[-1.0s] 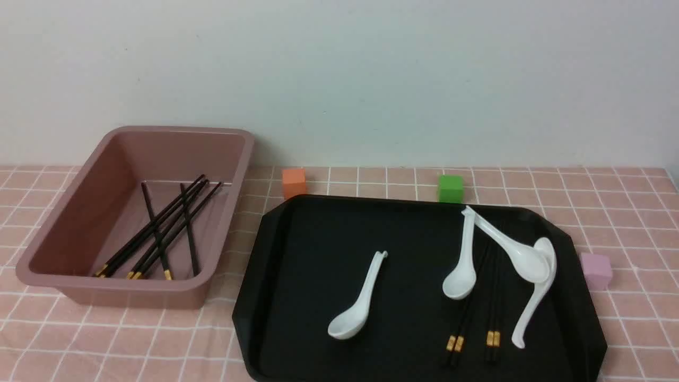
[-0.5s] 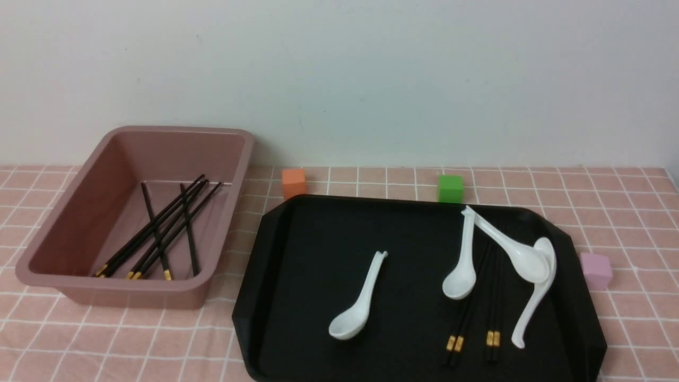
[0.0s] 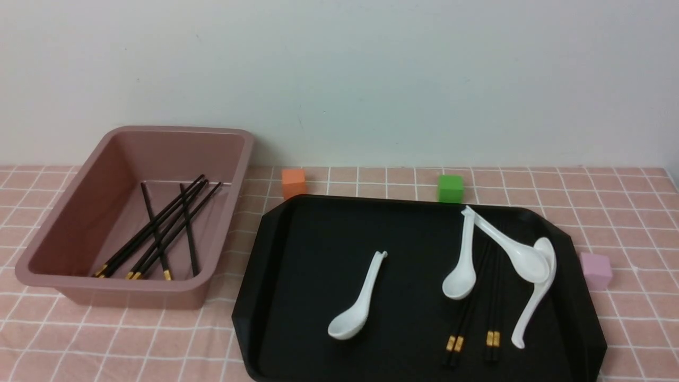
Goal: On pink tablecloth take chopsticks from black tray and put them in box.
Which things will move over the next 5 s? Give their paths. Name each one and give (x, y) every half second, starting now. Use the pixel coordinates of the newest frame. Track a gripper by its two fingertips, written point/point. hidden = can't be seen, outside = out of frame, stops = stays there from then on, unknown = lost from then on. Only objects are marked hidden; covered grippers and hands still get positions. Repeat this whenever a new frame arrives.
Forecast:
black chopstick pair with gold bands: (495, 301) (495, 301) (495, 301) (496, 301) (496, 301) (496, 302) (509, 264) (260, 147) (158, 150) (160, 209) (164, 221)
black chopstick pair with gold bands: (469, 305) (469, 305) (469, 305) (469, 305) (469, 305) (476, 314) stops
white soup spoon: (462, 261) (462, 261) (462, 261) (461, 261) (461, 261) (446, 259) (442, 259) (442, 259) hidden (442, 259) (442, 259)
robot's right gripper: outside outside (633, 308)/(662, 307) (484, 329)/(509, 329) (486, 325)/(514, 328) (496, 328)/(511, 328) (518, 314)/(532, 314) (268, 185)/(282, 181) (162, 204)/(177, 199) (191, 170)/(232, 155) (344, 83)/(344, 83)

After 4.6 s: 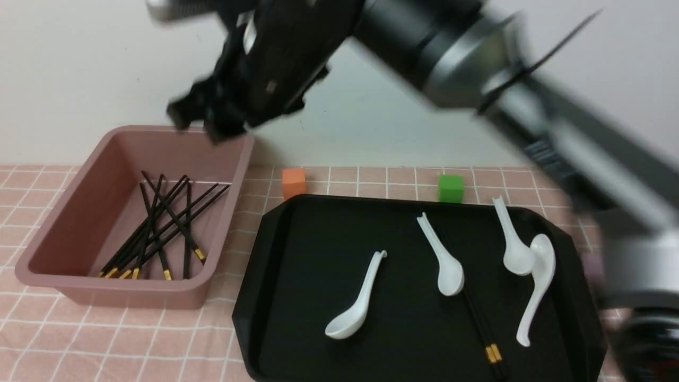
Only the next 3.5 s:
robot's right gripper: (204, 136)/(241, 122) (391, 125)/(391, 125) (590, 170)/(590, 170) outside outside stops

